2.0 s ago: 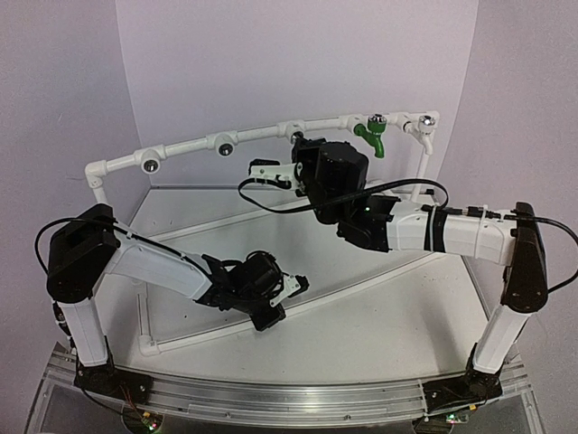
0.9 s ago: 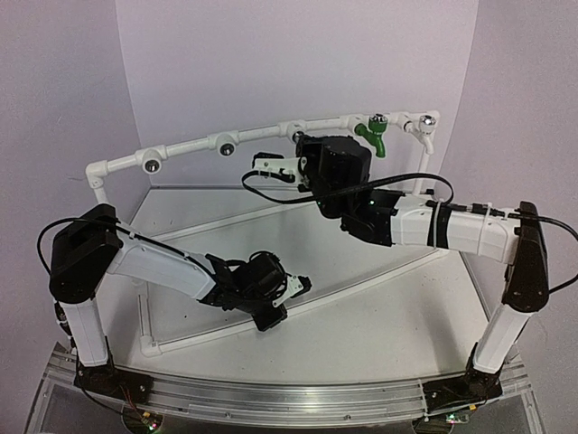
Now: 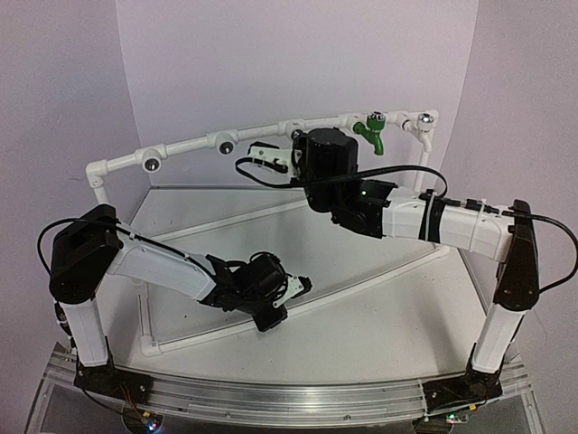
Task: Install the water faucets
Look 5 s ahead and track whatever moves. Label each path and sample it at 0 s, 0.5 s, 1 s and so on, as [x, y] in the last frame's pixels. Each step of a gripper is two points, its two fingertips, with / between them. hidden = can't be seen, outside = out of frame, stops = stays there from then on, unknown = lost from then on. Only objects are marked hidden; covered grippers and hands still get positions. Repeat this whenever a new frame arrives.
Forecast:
right gripper: [301, 137]/[297, 150] [301, 136]/[296, 149] [301, 136]/[294, 149] [302, 136]/[293, 148] [303, 136]/[293, 146] [304, 136]/[292, 144] [305, 136]/[292, 141] [305, 137]/[293, 137] [304, 140]/[293, 133] [301, 142]/[293, 131] [296, 142]/[294, 128]

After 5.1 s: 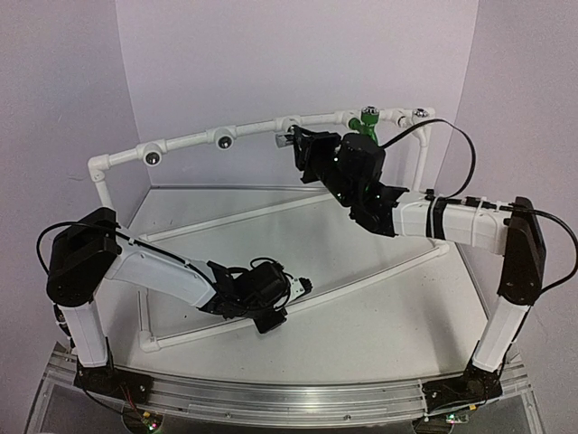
chrome faucet: [292, 138] [299, 144] [308, 152] [313, 156] [313, 156] [313, 156] [313, 156] [315, 153] [320, 143] [326, 143] [329, 145]
white pipe frame: [268, 217] [271, 221] [276, 227] [279, 230] [279, 230] [279, 230] [279, 229] [279, 228] stops
left gripper: [275, 323]/[272, 313] [278, 325]/[274, 315] [282, 329]/[278, 319] [284, 332]/[281, 322] [284, 332]/[281, 322] [284, 332]/[281, 322] [284, 332]/[281, 322] [285, 331]/[281, 321] [287, 328]/[283, 318] stops
right gripper: [295, 142]/[294, 128] [305, 154]/[304, 133] [322, 171]/[320, 140] [340, 186]/[333, 150] [360, 197]/[339, 173] [346, 178]/[324, 216] [324, 142]/[315, 185] [308, 142]/[306, 157] [324, 136]/[313, 133] [334, 151]/[307, 142] [342, 160]/[305, 169]

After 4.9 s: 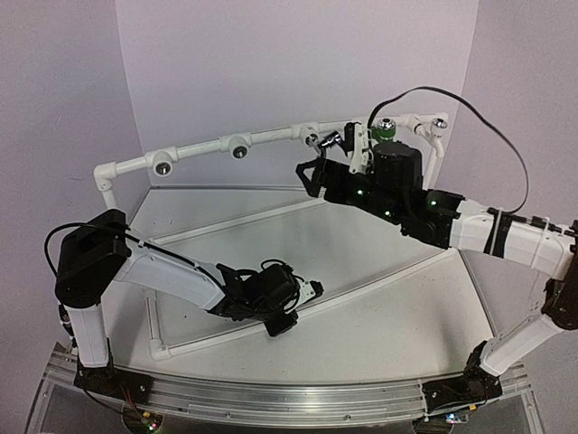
chrome faucet: [329, 145] [329, 145] [329, 145] hidden [322, 148] [319, 154] [326, 160] stops
right gripper: [337, 163]/[298, 166] [363, 148]/[332, 180] [334, 133]/[324, 178] [317, 134]/[316, 164] [311, 138]/[310, 155] [323, 141]/[313, 141] [338, 147]/[322, 138] [350, 140]/[321, 137] [367, 135]/[345, 166] [333, 135]/[341, 179] [313, 144]/[320, 161]

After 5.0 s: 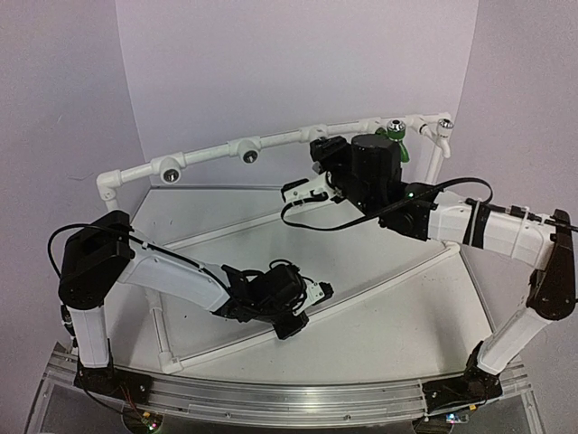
chrome faucet: [327, 161] [317, 148] [330, 148] [338, 148] [338, 148] [338, 148] [335, 150] [326, 156] stops
right gripper: [313, 144]/[320, 161] [312, 139]/[307, 156] [334, 140]/[325, 140] [344, 140]/[335, 133] [337, 141]/[334, 142] [330, 141]/[334, 151] [327, 143]/[330, 155] [329, 151]/[319, 148] [337, 157]/[308, 145] [369, 124]/[337, 139] [352, 122]/[340, 157]

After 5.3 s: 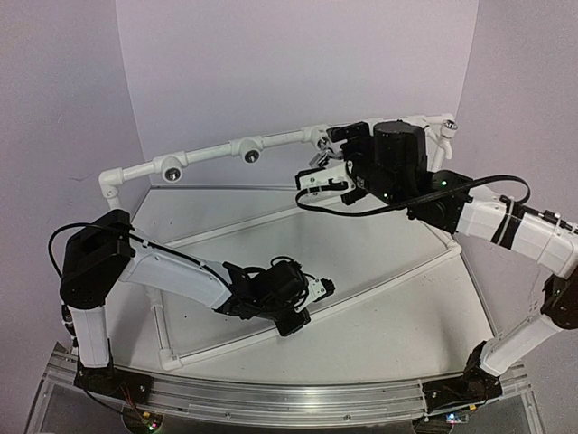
chrome faucet: [325, 158] [325, 153] [331, 147] [339, 147] [339, 147] [339, 147] [338, 148] [337, 148] hidden hidden [328, 160]
right gripper: [327, 131]/[332, 175] [319, 138]/[319, 159] [331, 140]/[321, 144] [354, 139]/[330, 129] [355, 133]/[337, 161] [335, 133]/[344, 177] [324, 139]/[340, 163] [322, 143]/[328, 157] [335, 143]/[325, 157] [352, 134]/[331, 146] [363, 128]/[337, 141]

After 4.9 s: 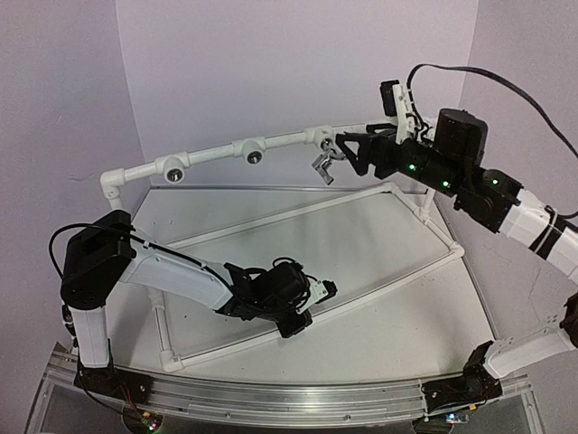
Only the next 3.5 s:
chrome faucet: [328, 160] [328, 160] [324, 156] hidden hidden [314, 135] stops
white pipe frame: [286, 230] [286, 230] [286, 229] [284, 226] [281, 222] [277, 218] stops
left gripper: [300, 328]/[296, 318] [300, 328]/[296, 318] [300, 328]/[296, 318] [298, 325]/[295, 314] [279, 313]/[275, 302] [262, 287]/[258, 277] [258, 205]/[256, 200] [193, 118]/[190, 112]
right gripper: [367, 127]/[336, 137] [340, 134]/[344, 173] [324, 140]/[329, 168] [324, 138]/[316, 148] [325, 132]/[303, 136] [334, 126]/[303, 129] [387, 118]/[365, 120] [409, 108]/[396, 113]

